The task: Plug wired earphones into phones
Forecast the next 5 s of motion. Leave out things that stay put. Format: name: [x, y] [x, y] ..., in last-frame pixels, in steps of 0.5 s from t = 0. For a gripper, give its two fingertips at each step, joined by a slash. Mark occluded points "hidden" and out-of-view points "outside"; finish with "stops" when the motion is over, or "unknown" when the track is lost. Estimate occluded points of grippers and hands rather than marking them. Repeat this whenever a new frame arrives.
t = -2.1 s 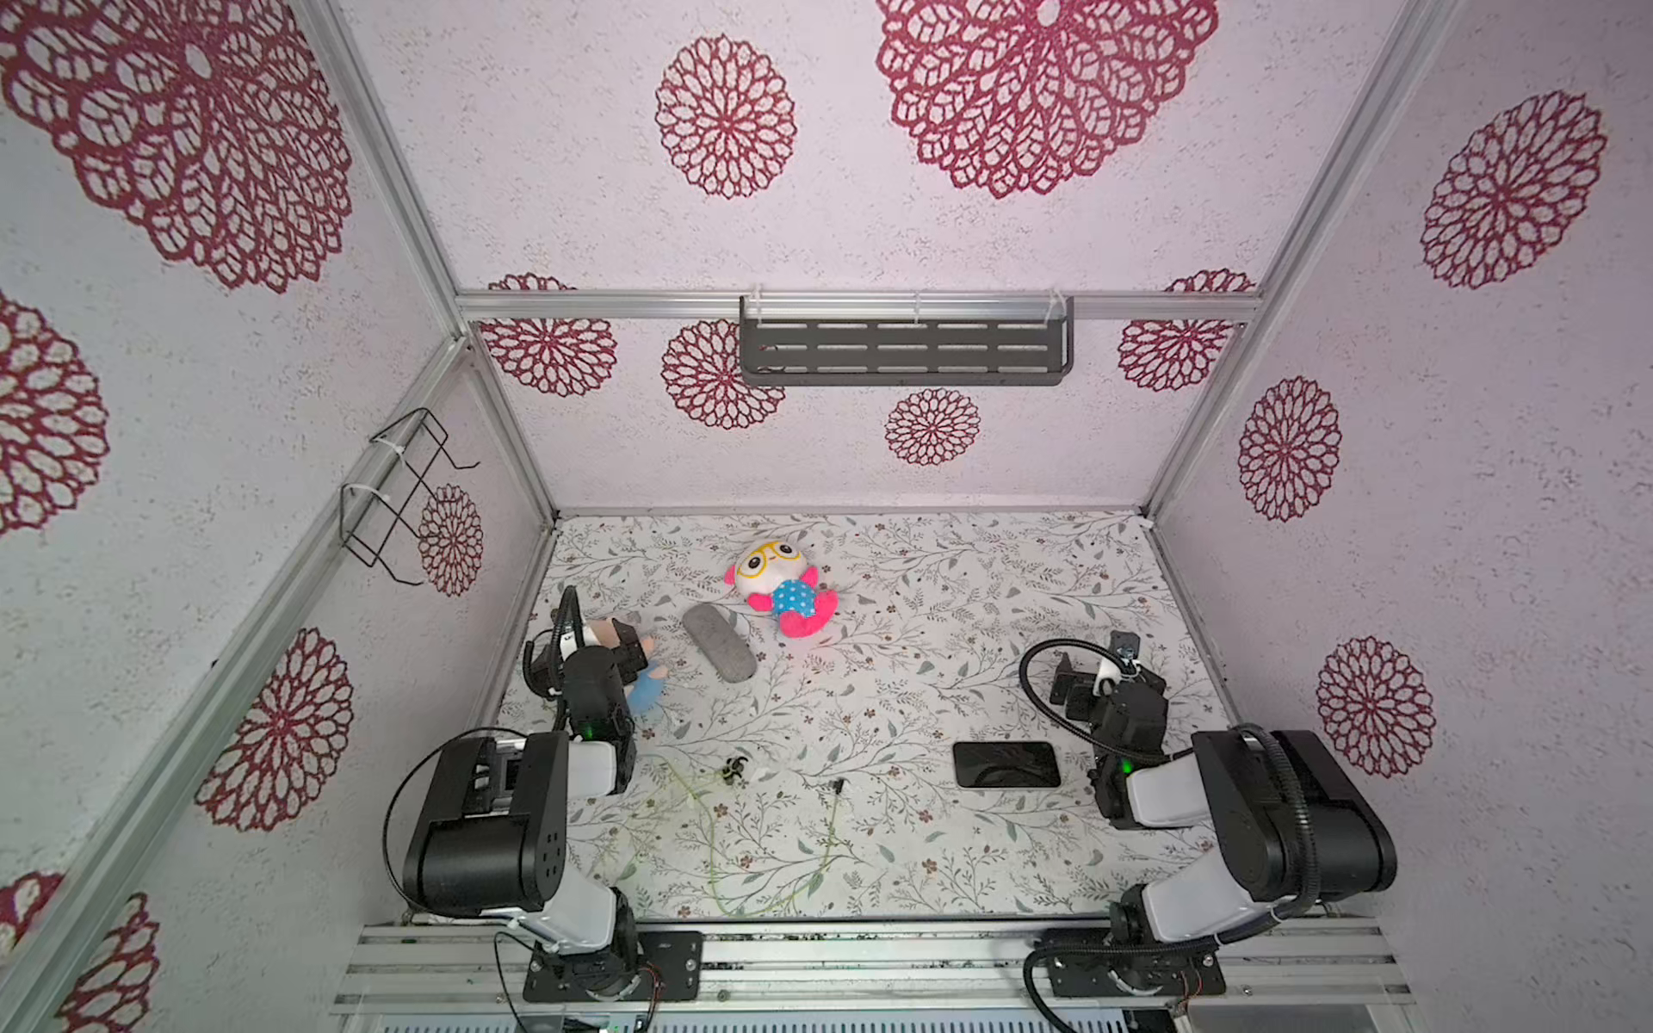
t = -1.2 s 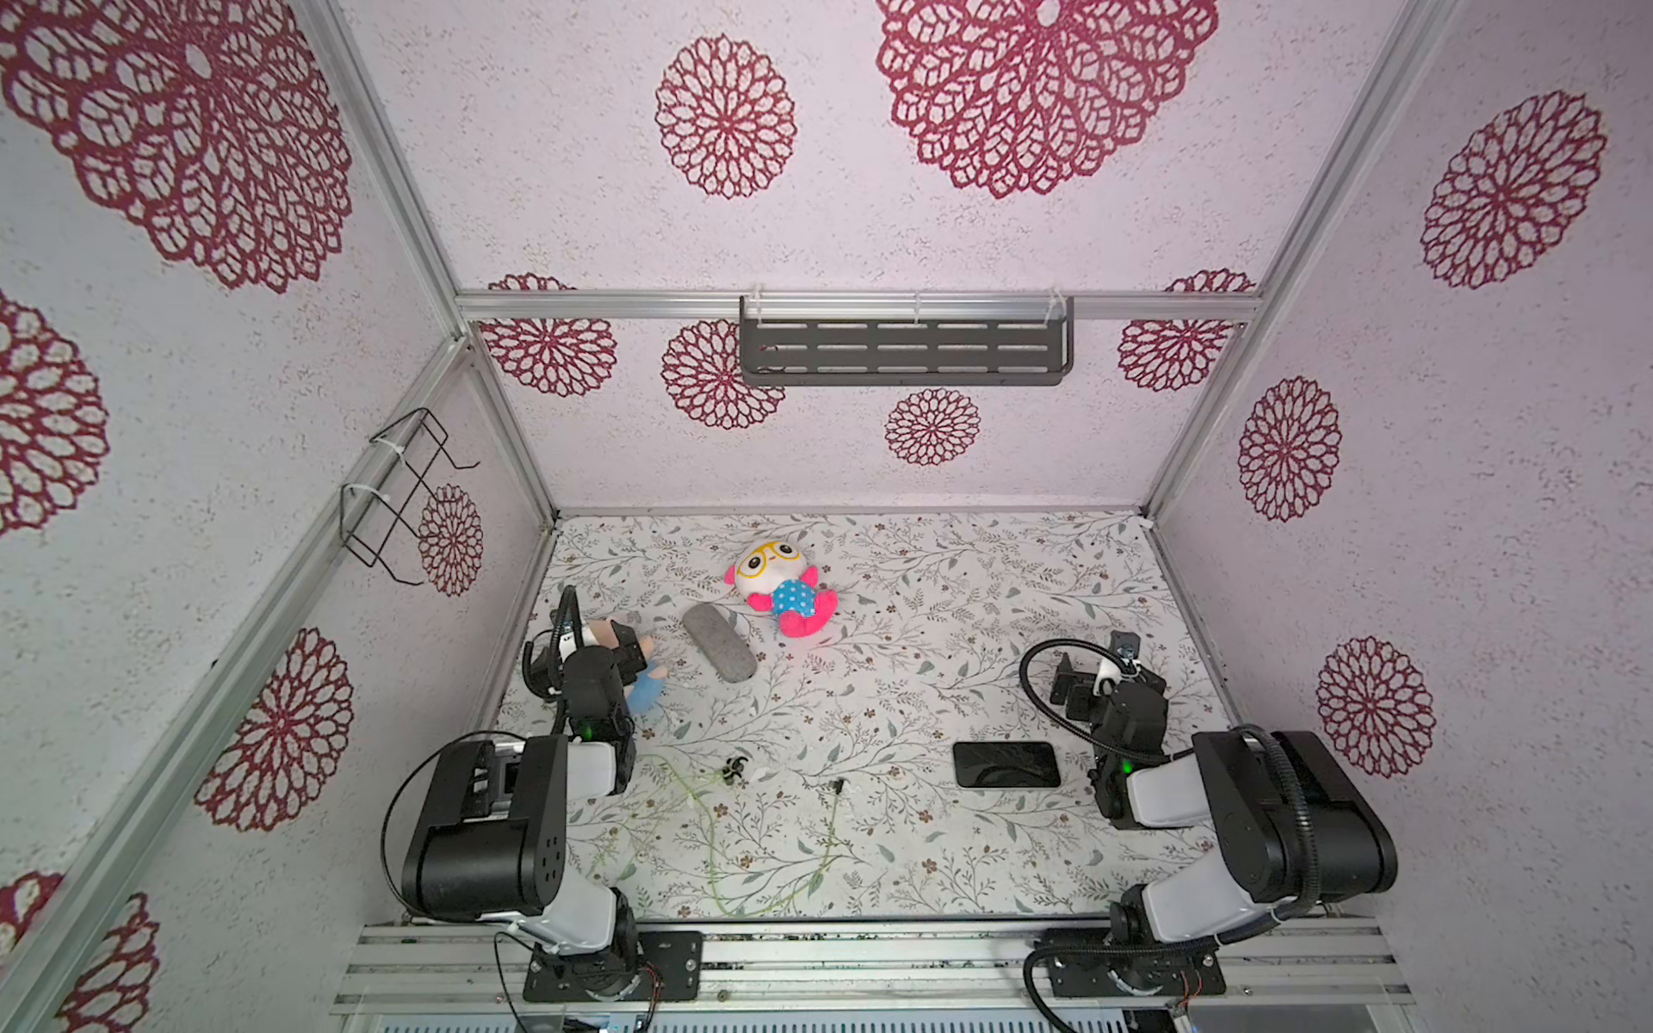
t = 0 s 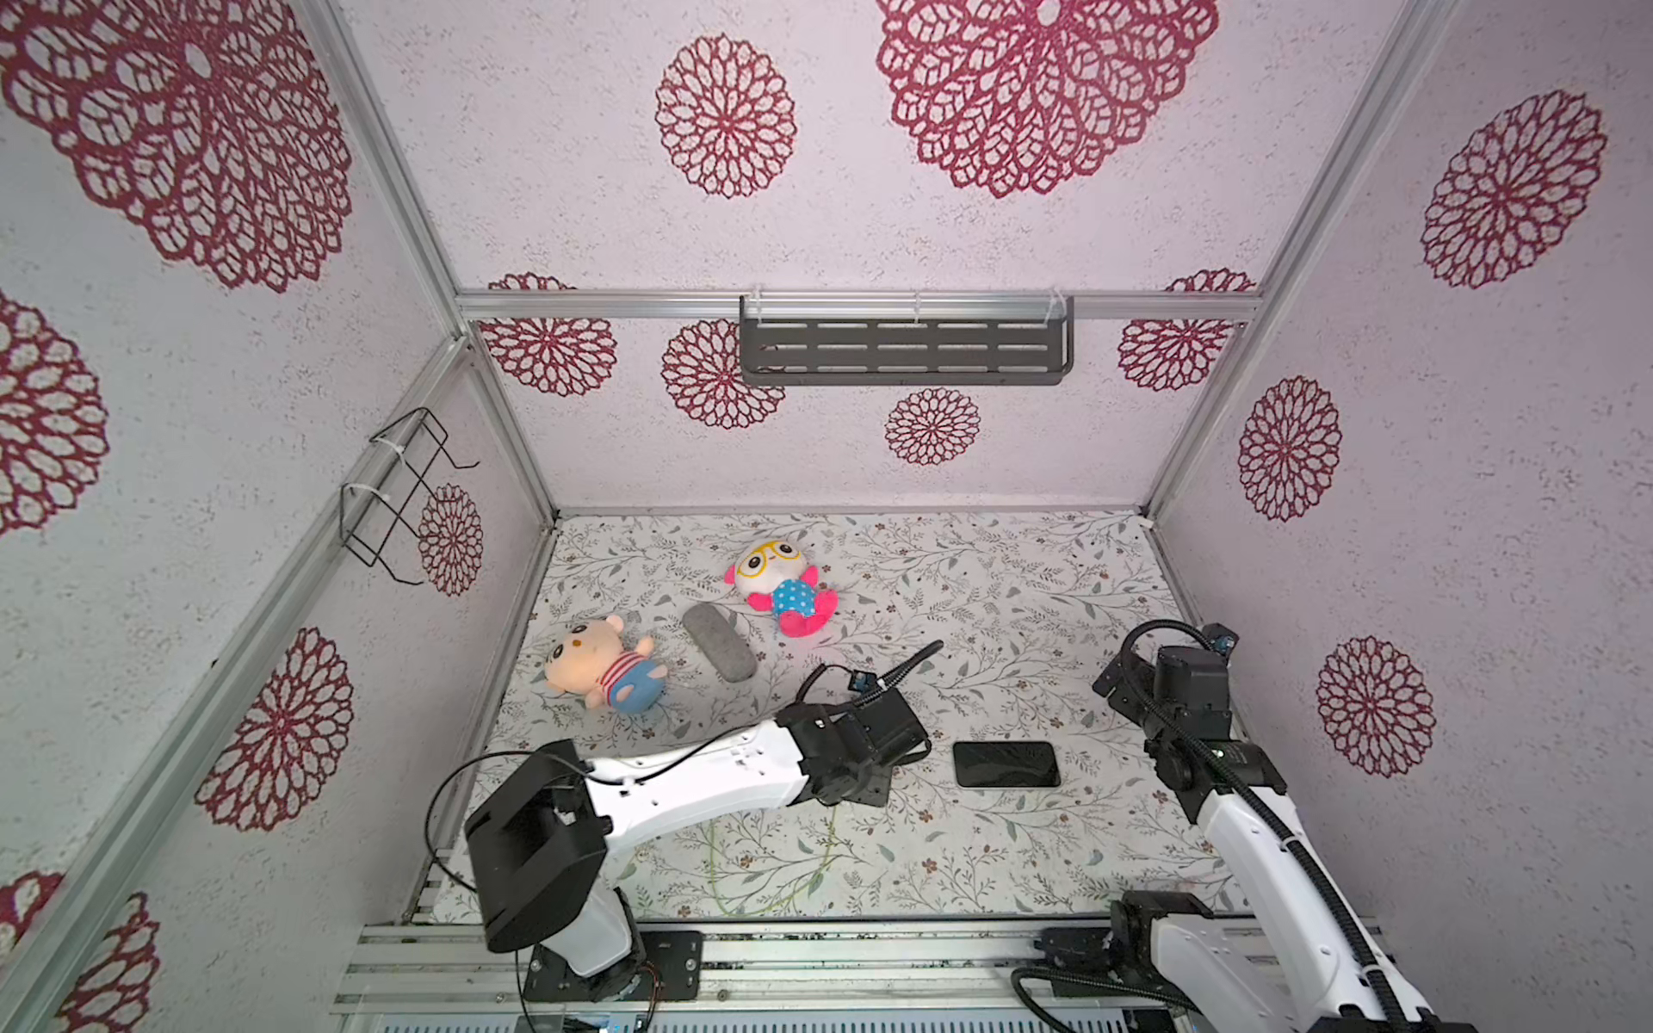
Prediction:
green wired earphones: [752, 832] [752, 832] [752, 832] [752, 832] [753, 829] [764, 808] [776, 769] stops
robot's left gripper: [841, 770]/[874, 776] [836, 796]/[862, 798] [828, 808]/[846, 808] [832, 804]/[838, 804] [827, 797]/[828, 797] [841, 717]/[841, 718] [885, 707]/[886, 708] [896, 721]/[896, 722] stops
robot's right gripper: [1118, 662]/[1179, 702] [1105, 678]/[1160, 716] [1095, 684]/[1150, 720] [1092, 683]/[1147, 718] [1069, 672]/[1128, 696] [1017, 643]/[1067, 627] [972, 706]/[989, 648] [941, 723]/[941, 674] [919, 734]/[915, 697] [910, 723]/[908, 713] [910, 721]/[910, 717]

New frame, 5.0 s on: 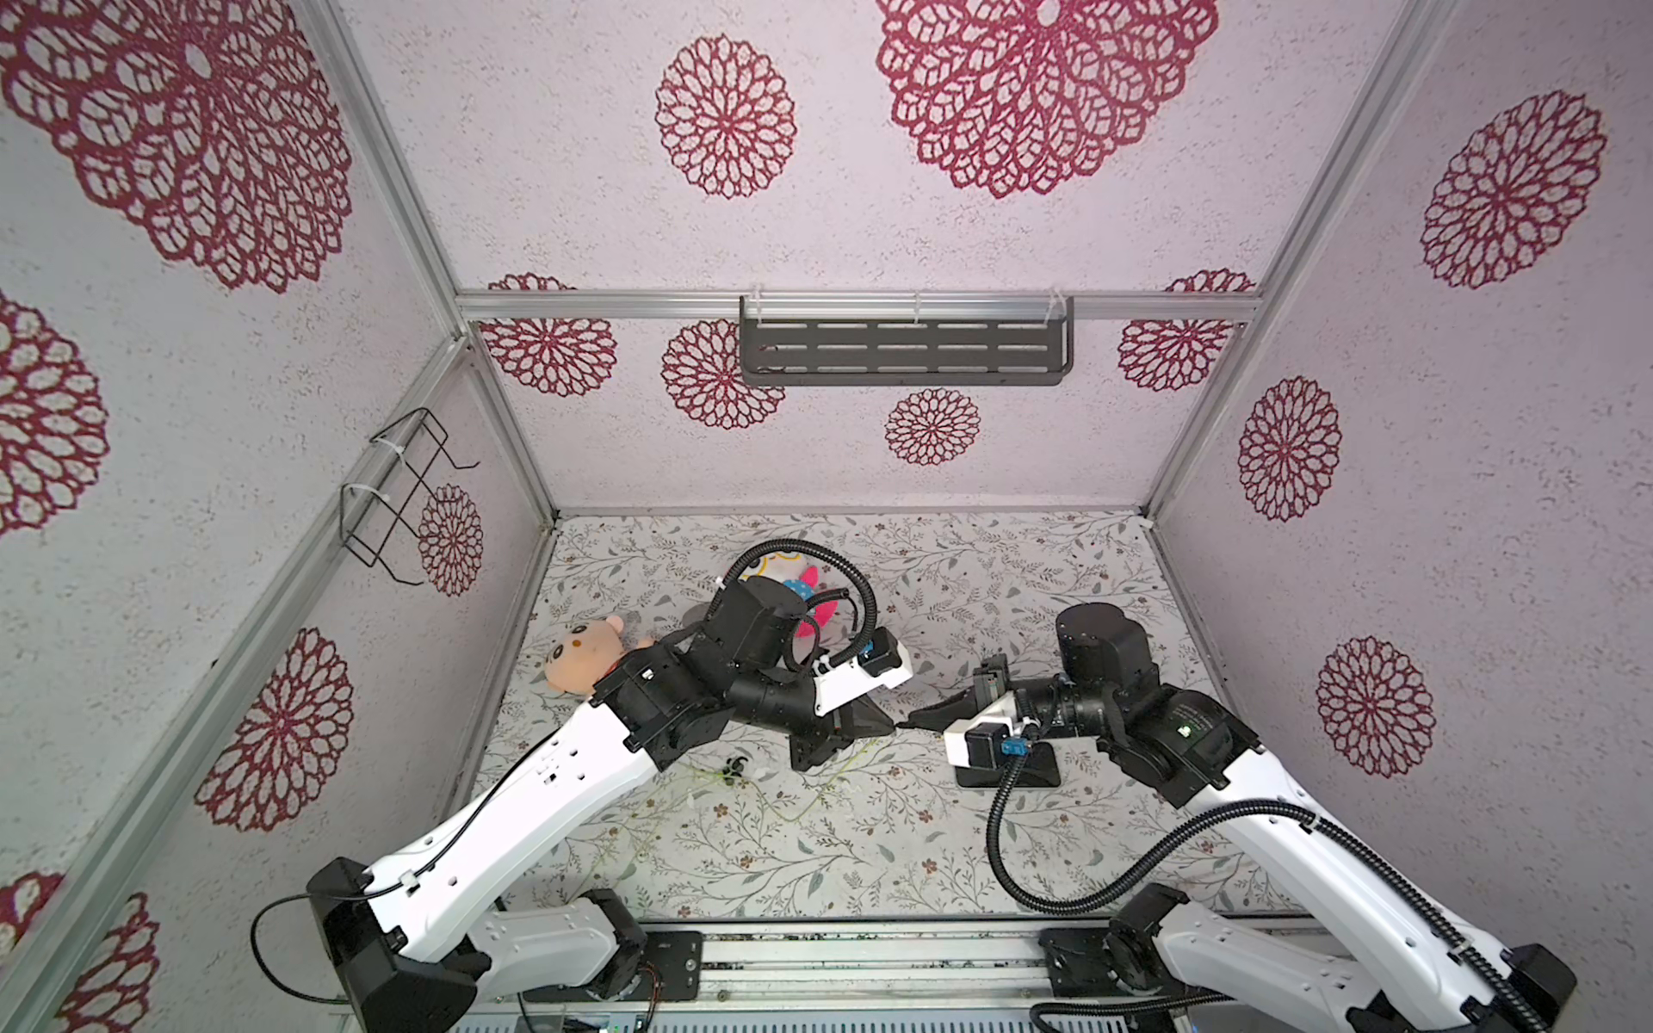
robot's left gripper: [890, 727]/[891, 729] [865, 694]/[878, 740] [900, 693]/[906, 723] [901, 703]/[906, 727] [905, 708]/[909, 727] [909, 717]/[910, 724] [871, 644]/[874, 646] [869, 658]/[872, 658] stops
robot's right gripper: [910, 721]/[910, 717] [909, 719]/[909, 716] [908, 714]/[908, 711] [909, 715]/[909, 711] [908, 717]/[908, 713] [909, 722]/[909, 710] [943, 760]/[954, 680] [981, 791]/[980, 725] [993, 795]/[988, 732] [999, 797]/[991, 737] [995, 783]/[988, 738]

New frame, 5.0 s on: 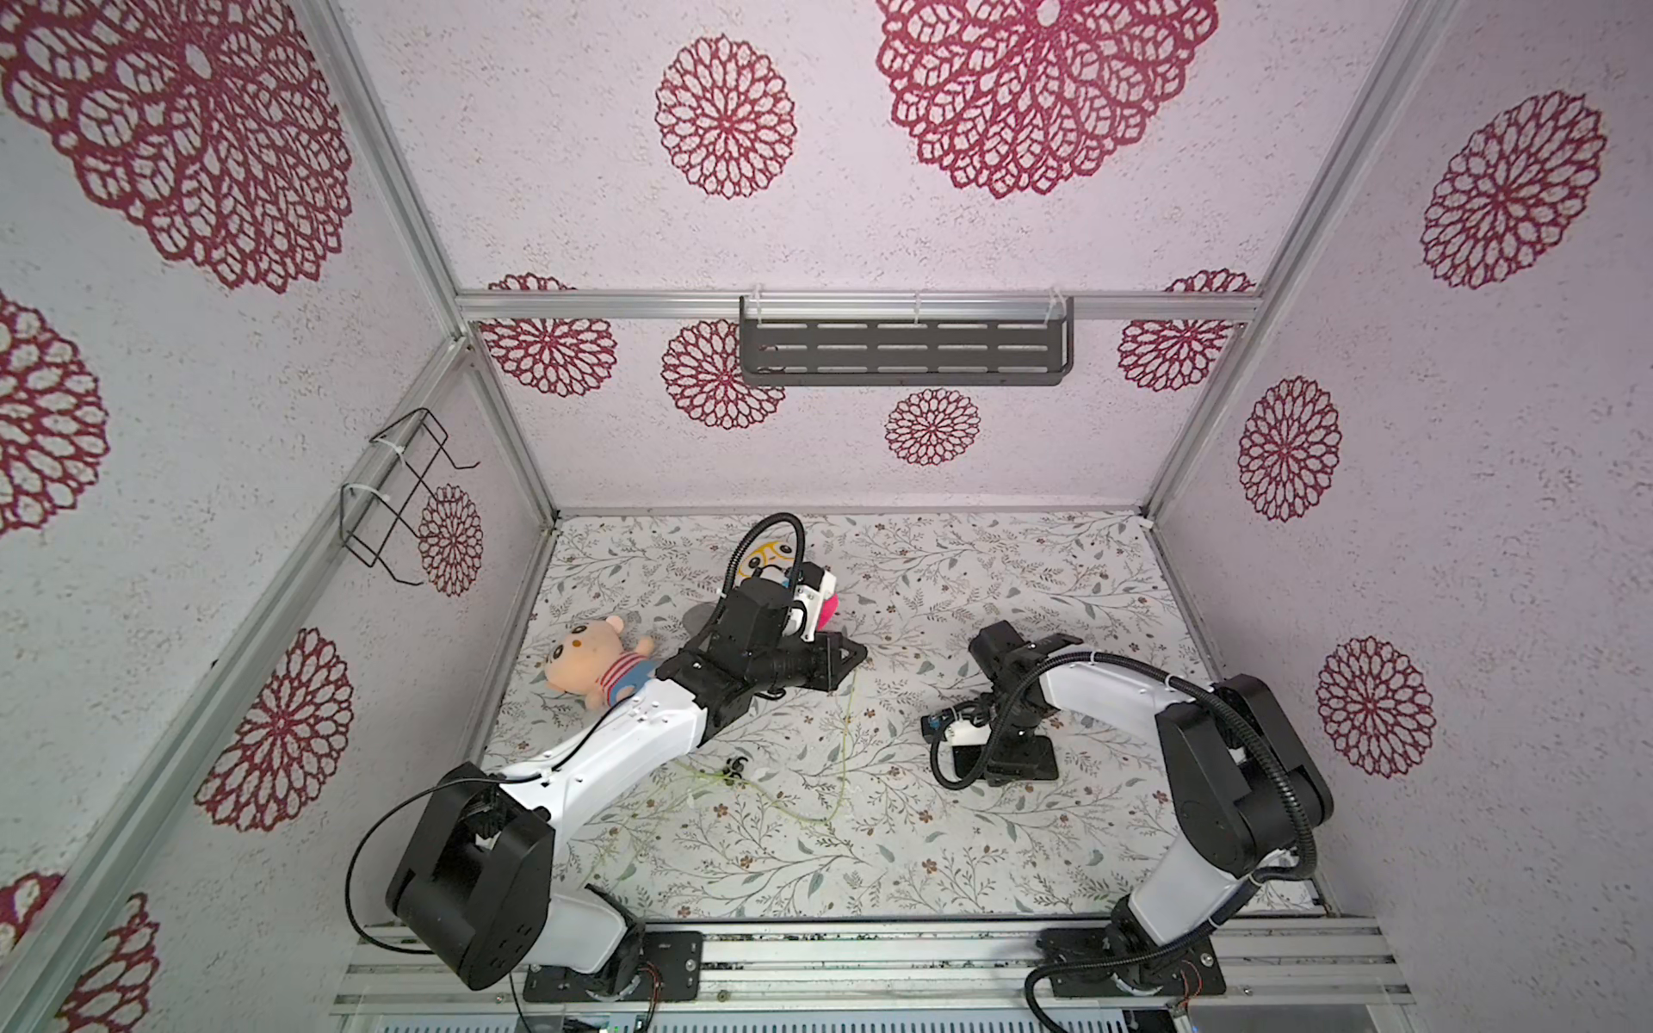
black smartphone: [1005, 759] [997, 767] [981, 727] [964, 687] [956, 674] [950, 669] [948, 669] [948, 669] [952, 671] stops
robot's left gripper: [861, 653]/[864, 654] [855, 651]/[858, 651] [864, 635]/[868, 636] [887, 648]/[891, 649] [893, 651]/[896, 652] [891, 653]/[895, 654] [892, 653]/[895, 655] [893, 654]/[896, 656] [896, 653]/[899, 655] [905, 657]/[908, 659] [907, 662]/[910, 663]
robot's right gripper: [995, 783]/[988, 738] [988, 786]/[982, 739] [960, 729]/[972, 678] [935, 701]/[952, 651] [919, 691]/[937, 641] [917, 686]/[935, 636] [915, 688]/[932, 638] [915, 688]/[933, 638] [916, 687]/[935, 637] [924, 692]/[945, 641] [929, 696]/[948, 646]

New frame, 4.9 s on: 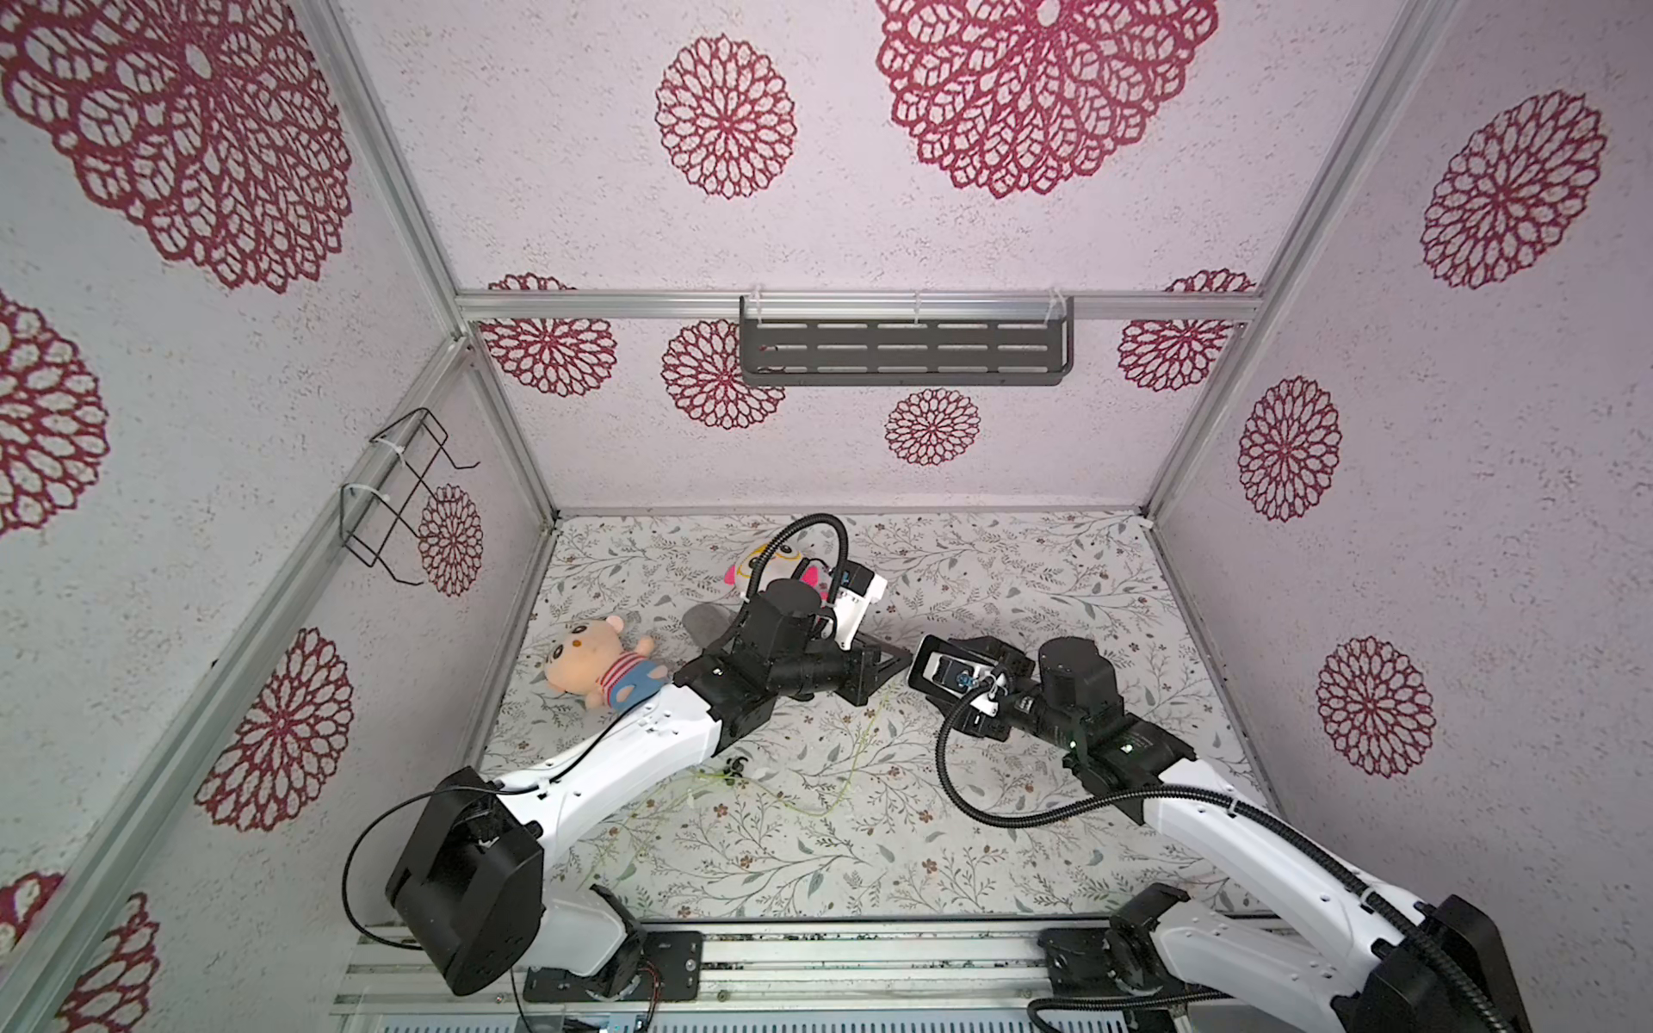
black smartphone: [961, 677] [958, 679] [950, 679] [948, 687] [946, 683] [945, 711] [951, 738] stops
green wired earphones: [798, 759] [798, 762] [796, 764] [793, 772] [793, 770] [790, 794] [788, 809] stops
robot's left gripper: [907, 660]/[911, 661] [908, 664]/[912, 666] [886, 652]/[907, 662] [874, 644]/[892, 653] [881, 657]/[893, 663] [834, 634]/[857, 641] [752, 591]/[787, 594] [698, 590]/[767, 588] [576, 637]/[646, 614] [575, 656]/[640, 639] [570, 659]/[633, 642]
robot's right gripper: [928, 694]/[948, 644] [928, 697]/[948, 646] [922, 699]/[941, 648] [920, 708]/[938, 658] [917, 703]/[936, 653] [919, 719]/[931, 668] [940, 767]/[941, 722] [946, 768]/[949, 704] [1067, 625]/[1143, 623] [1101, 648]/[1174, 662] [1079, 651]/[1150, 658]

